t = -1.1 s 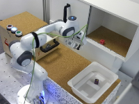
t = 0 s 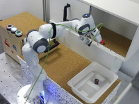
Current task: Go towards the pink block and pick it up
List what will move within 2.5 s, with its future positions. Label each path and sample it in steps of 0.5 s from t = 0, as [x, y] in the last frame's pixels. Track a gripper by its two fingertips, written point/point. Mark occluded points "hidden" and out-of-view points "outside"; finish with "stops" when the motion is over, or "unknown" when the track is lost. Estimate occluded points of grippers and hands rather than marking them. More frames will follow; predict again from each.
gripper: [98, 42]/[93, 38] [104, 42]/[97, 38] [106, 42]/[99, 39] [106, 41]/[99, 38] [105, 40]/[100, 38] [106, 40]/[103, 39]

